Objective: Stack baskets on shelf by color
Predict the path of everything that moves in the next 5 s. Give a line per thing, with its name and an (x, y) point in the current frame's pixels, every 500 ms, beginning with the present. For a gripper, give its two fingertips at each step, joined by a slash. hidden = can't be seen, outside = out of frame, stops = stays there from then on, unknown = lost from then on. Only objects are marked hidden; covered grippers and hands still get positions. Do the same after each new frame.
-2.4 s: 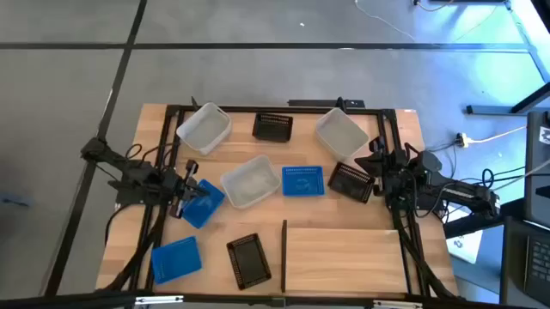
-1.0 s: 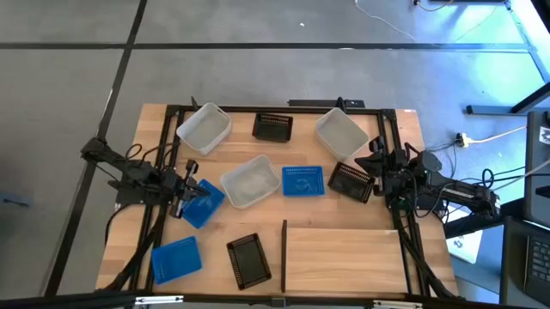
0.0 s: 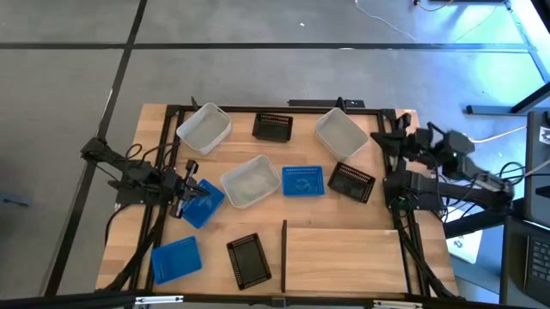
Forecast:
white plastic basket: (342, 135) (342, 135) (342, 135) (342, 135) (342, 135) (342, 135) (342, 135) (356, 128) (353, 119) (349, 158) (356, 187)
robot's right gripper: (368, 133)/(368, 133) (356, 135)/(356, 135) (357, 141)/(359, 140) (354, 148)/(356, 141) (355, 160)/(352, 154) (355, 159)/(353, 152) (352, 160)/(350, 154) (353, 154)/(353, 154) (350, 147)/(350, 147) (350, 183)/(350, 183) (368, 239)/(368, 239)

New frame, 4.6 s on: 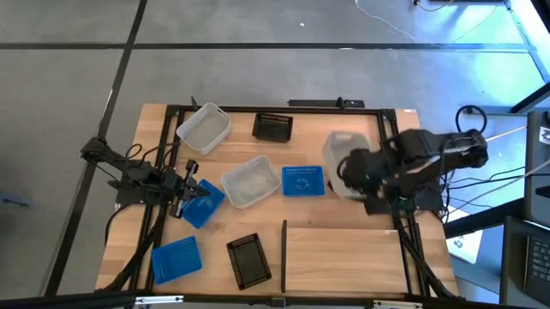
white plastic basket: (348, 166) (358, 193) (368, 219) (378, 246) (380, 248) (383, 249) (385, 251) (386, 253) stops
robot's left gripper: (210, 194)/(210, 194) (210, 192)/(210, 192) (211, 181)/(211, 181) (209, 174)/(209, 174) (221, 177)/(221, 177) (223, 178)/(223, 178) (225, 172)/(225, 172) stops
robot's right gripper: (353, 195)/(353, 195) (369, 249)/(369, 249) (374, 279)/(374, 279) (373, 278)/(373, 278) (375, 282)/(375, 282) (377, 287)/(377, 287) (379, 284)/(379, 283) (381, 293)/(380, 291) (376, 291)/(375, 288) (379, 292)/(378, 290) (376, 290)/(375, 284)

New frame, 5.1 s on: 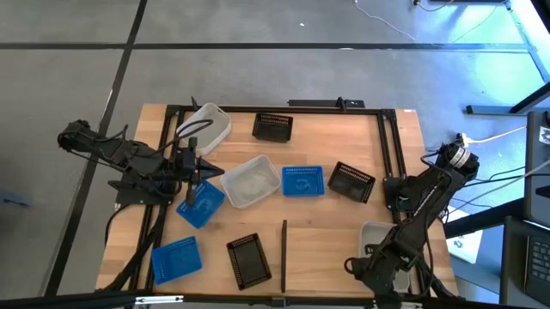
robot's right gripper: (376, 294)/(374, 286) (381, 293)/(381, 285) (341, 242)/(341, 234) (345, 254)/(346, 248) (351, 257)/(352, 251) (356, 260)/(358, 254) (347, 271)/(347, 265) (359, 283)/(360, 277) (363, 288)/(364, 282) (343, 264)/(344, 257) (338, 216)/(341, 209)

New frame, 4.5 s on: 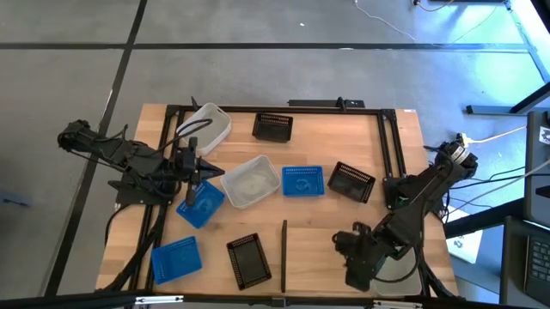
robot's left gripper: (225, 172)/(225, 172) (223, 167)/(223, 167) (217, 170)/(217, 170) (212, 190)/(212, 190) (213, 202)/(213, 202) (211, 203)/(211, 203) (211, 201)/(211, 201) (211, 196)/(213, 199) (212, 204)/(215, 207) (211, 210)/(213, 214) (211, 211)/(214, 214)
robot's right gripper: (343, 264)/(344, 257) (338, 216)/(341, 209) (340, 176)/(344, 169) (341, 168)/(345, 161) (341, 170)/(345, 162) (342, 173)/(345, 165) stops

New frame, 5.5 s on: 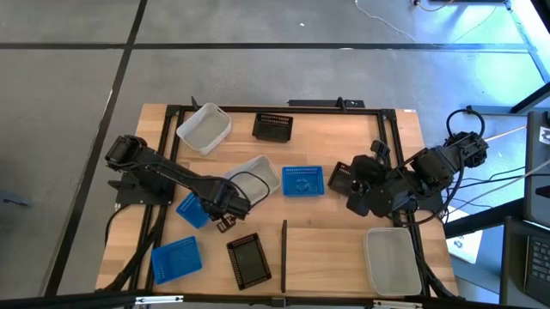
blue plastic basket: (200, 203) (200, 203) (199, 203) (199, 200) (206, 183) (229, 153) (242, 132) stops
robot's left gripper: (212, 210)/(214, 213) (214, 208)/(216, 212) (212, 208)/(215, 211) (209, 210)/(210, 212) (204, 194)/(204, 194) (226, 161)/(226, 161) (233, 137)/(233, 137) (234, 136)/(234, 136) (235, 136)/(235, 136) (235, 140)/(235, 140) (238, 141)/(237, 141)
robot's right gripper: (342, 177)/(346, 170) (342, 178)/(346, 170) (342, 178)/(346, 170) (342, 176)/(345, 169) (339, 167)/(342, 160) (317, 145)/(321, 137) (288, 150)/(289, 142) (265, 142)/(268, 133) (261, 135)/(264, 128) (260, 132)/(260, 130) (259, 132)/(259, 131)

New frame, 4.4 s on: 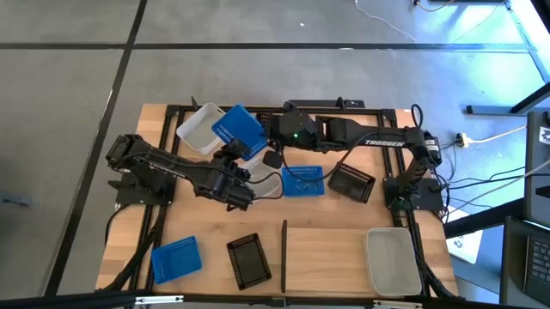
blue plastic basket: (240, 133) (240, 135) (241, 136) (242, 140) (244, 140) (243, 140) (242, 140) (242, 139) (242, 138) (245, 142) (249, 144)
robot's left gripper: (235, 140)/(235, 140) (238, 140)/(237, 140) (238, 142)/(237, 143) (244, 148)/(243, 148) (249, 149)/(248, 150) (248, 147)/(247, 148) (249, 148)/(245, 151) (254, 148)/(251, 152) (259, 149)/(256, 153) (255, 156)/(252, 159) (254, 160)/(252, 164)

